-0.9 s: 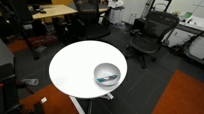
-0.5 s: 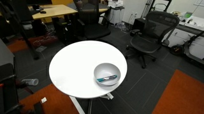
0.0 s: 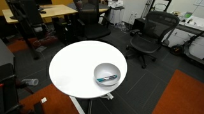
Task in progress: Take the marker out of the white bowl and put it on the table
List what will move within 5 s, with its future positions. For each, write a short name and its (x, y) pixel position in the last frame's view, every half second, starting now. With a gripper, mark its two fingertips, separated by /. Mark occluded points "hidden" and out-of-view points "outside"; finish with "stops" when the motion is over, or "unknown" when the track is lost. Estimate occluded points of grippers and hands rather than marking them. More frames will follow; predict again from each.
gripper: (42, 38)/(31, 33) (67, 44)/(57, 37) (78, 51)/(69, 42) (87, 57)/(79, 47) (94, 64)/(87, 54) (100, 70)/(95, 59) (108, 73)/(102, 62) (112, 76)/(106, 66) (112, 79)/(107, 68) (113, 80)/(108, 69) (112, 80)/(108, 72)

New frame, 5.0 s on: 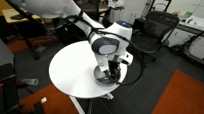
teal marker: (107, 78) (107, 77) (107, 73) (107, 64) (101, 54) (94, 48) (91, 49) (90, 54) (90, 59) (90, 64) (90, 64)
gripper: (112, 80)/(108, 72) (111, 77)/(110, 75) (113, 74)/(112, 72) (114, 65)/(113, 63) (107, 55)/(106, 53) (100, 48)/(99, 47) (96, 50)/(96, 48) (94, 56)/(94, 54) (95, 59)/(95, 57) (96, 61)/(96, 56) (96, 58)/(96, 50)

